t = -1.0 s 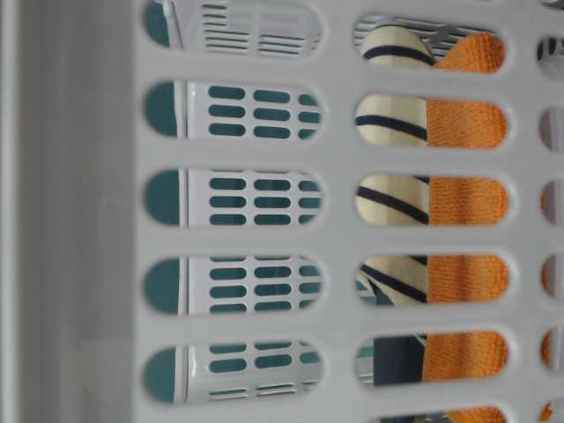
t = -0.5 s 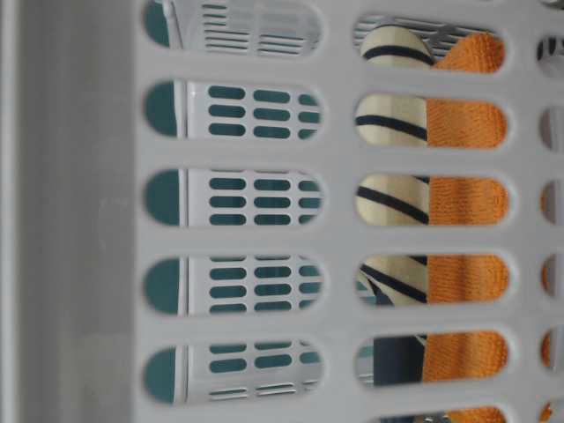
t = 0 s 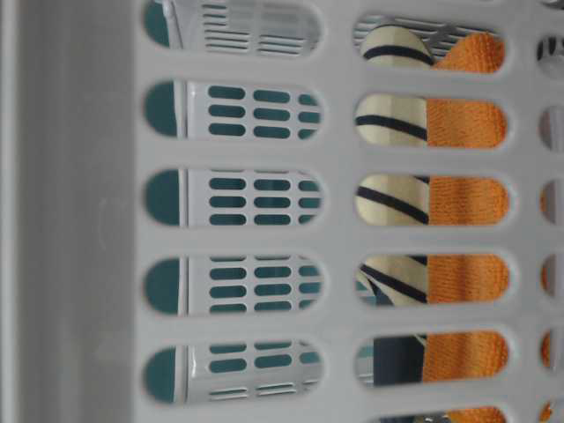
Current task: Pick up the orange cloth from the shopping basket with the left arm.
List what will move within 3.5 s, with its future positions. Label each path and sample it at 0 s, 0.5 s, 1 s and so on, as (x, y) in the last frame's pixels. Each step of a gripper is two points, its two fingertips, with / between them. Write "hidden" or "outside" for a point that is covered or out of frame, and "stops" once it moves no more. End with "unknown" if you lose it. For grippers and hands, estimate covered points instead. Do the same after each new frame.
orange cloth: (483, 233) (483, 233) (487, 234) (487, 236) (290, 228) (95, 220) hidden hidden
black robot gripper: outside (335, 229)/(309, 236) (431, 233)/(425, 243) (522, 236)/(536, 250) (324, 233)/(333, 246) (128, 231)/(130, 241) outside outside

